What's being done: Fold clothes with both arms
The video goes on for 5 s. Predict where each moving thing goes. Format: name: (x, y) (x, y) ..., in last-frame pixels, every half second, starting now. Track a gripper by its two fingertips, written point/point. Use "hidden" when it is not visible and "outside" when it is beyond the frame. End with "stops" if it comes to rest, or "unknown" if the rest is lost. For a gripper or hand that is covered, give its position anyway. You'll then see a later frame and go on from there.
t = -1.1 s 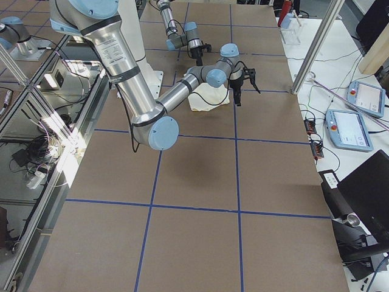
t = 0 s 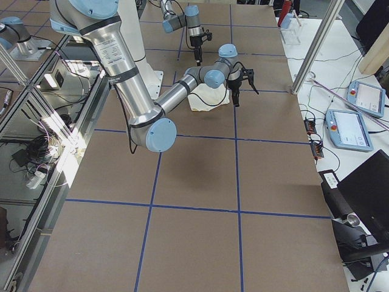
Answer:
robot's left gripper: (201, 65)/(199, 68) (208, 54)/(204, 60) (217, 42)/(212, 48) (227, 16)/(220, 22) outside/(219, 4) outside/(214, 1) outside outside stops
robot's right gripper: (238, 93)/(238, 105) (234, 98)/(235, 110) (230, 120)/(233, 133) (215, 157)/(219, 174) (186, 189)/(185, 209) (181, 191)/(179, 213) (193, 190)/(192, 212) stops

